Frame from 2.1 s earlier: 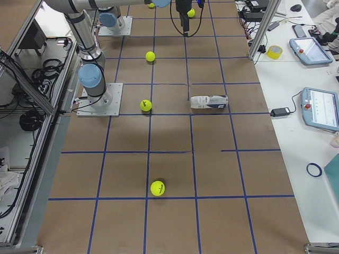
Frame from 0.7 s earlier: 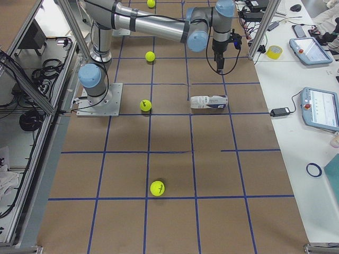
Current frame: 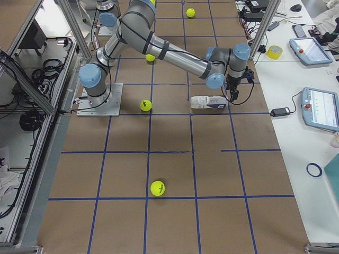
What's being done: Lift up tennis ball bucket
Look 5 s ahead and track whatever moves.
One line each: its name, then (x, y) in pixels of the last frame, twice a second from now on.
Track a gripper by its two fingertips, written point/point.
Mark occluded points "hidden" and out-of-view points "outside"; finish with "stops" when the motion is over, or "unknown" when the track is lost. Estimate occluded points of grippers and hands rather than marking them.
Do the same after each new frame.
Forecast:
clear tennis ball can with white label: (209, 102) (209, 102) (209, 102) (208, 96) (207, 84) (206, 72) (200, 60) (195, 51) (191, 50) (189, 49) (188, 49)
robot's right gripper: (228, 90)/(231, 101) (224, 95)/(228, 106) (221, 97)/(225, 108) (220, 98)/(223, 108) (223, 91)/(225, 99) (219, 66)/(223, 73) (210, 49)/(217, 54) (198, 40)/(206, 43) (192, 40)/(201, 42) (188, 39)/(196, 40) (183, 40)/(192, 39)

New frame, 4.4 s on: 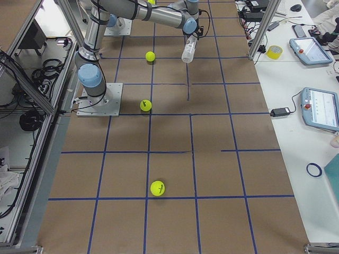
robot's left gripper: outside outside outside outside outside outside outside outside outside/(186, 2) (183, 17)/(184, 21) (182, 29)/(184, 29)
robot's right gripper: (188, 39)/(197, 40) (183, 40)/(192, 40) (182, 41)/(191, 40) (181, 37)/(192, 37) (187, 37)/(200, 37) (200, 38)/(213, 39) (208, 46)/(222, 50) (208, 40)/(218, 47) (196, 31)/(204, 40) (185, 23)/(190, 32) (184, 23)/(190, 31)

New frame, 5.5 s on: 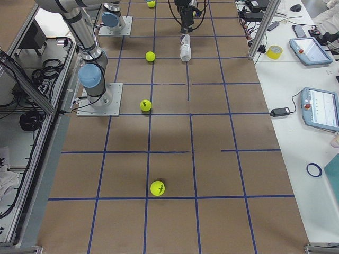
clear tennis ball can with white label: (185, 48) (185, 48) (186, 48) (187, 49) (190, 42) (193, 32) (197, 32) (201, 32) (202, 33) stops
robot's left gripper: (182, 33)/(184, 34) (183, 36)/(185, 36) (185, 39)/(186, 39) (186, 37)/(186, 37) (189, 30)/(190, 29) (193, 19)/(193, 20) (199, 18)/(199, 19) (200, 24)/(200, 25) (202, 26)/(202, 27) (202, 29)/(202, 30) (205, 21)/(203, 29)
robot's right gripper: (185, 24)/(190, 32) (186, 26)/(191, 34) (188, 31)/(193, 40) stops

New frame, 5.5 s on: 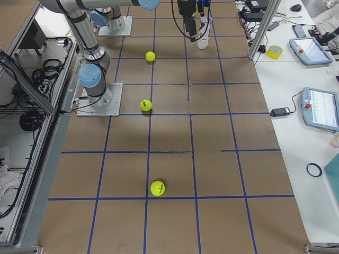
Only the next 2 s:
robot's left gripper: (203, 6)/(202, 15) outside/(195, 4) outside outside outside

